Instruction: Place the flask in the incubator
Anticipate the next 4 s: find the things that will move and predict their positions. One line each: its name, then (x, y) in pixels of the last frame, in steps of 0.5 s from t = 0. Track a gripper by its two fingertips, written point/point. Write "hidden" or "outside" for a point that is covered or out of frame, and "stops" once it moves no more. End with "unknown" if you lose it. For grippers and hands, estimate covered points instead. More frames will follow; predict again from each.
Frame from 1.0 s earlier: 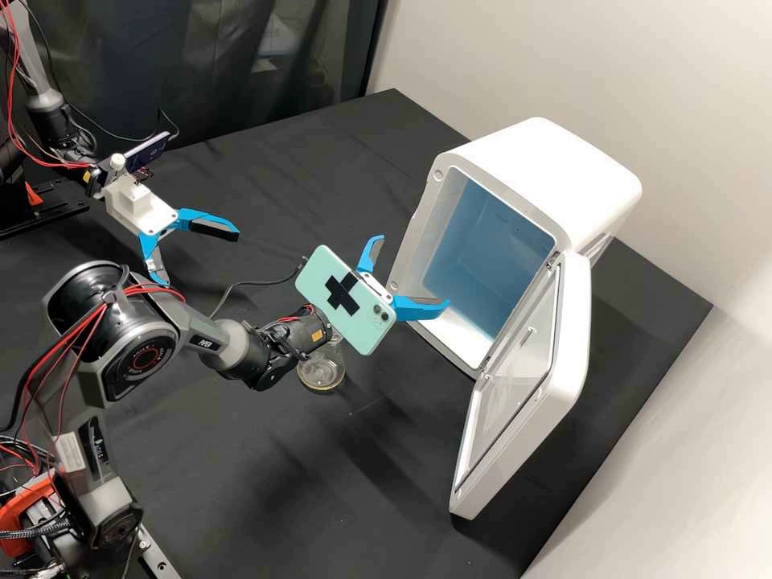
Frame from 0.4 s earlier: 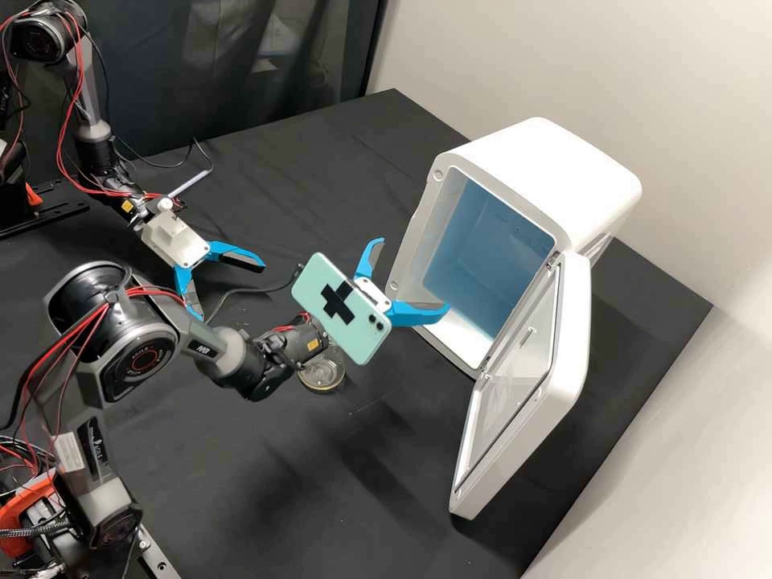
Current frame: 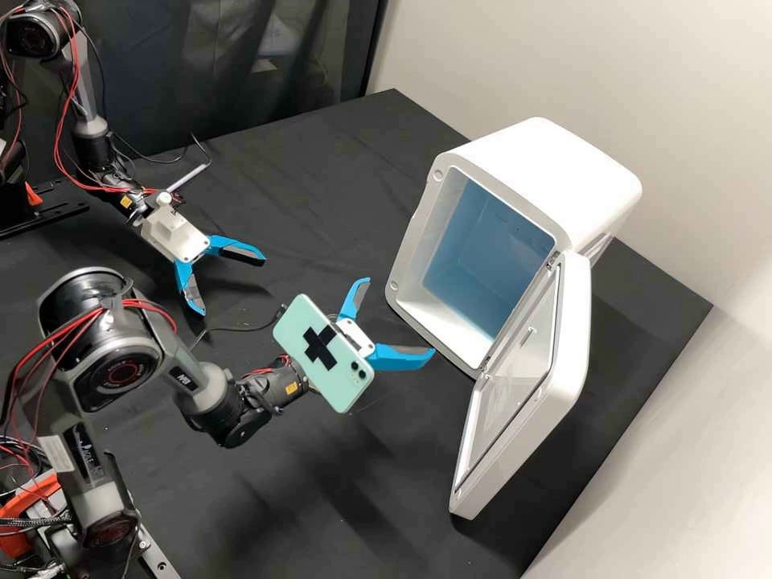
left gripper: (204, 315)/(265, 262) (211, 301)/(269, 246) (216, 292)/(270, 238) (211, 290)/(268, 235) (207, 289)/(266, 233) stops
right gripper: (369, 277)/(435, 351) (350, 299)/(413, 374) (331, 299)/(395, 372) (343, 307)/(406, 385) (355, 315)/(417, 397) (332, 291)/(403, 369) (302, 280)/(379, 349) (307, 311)/(379, 377) (315, 338)/(381, 403)

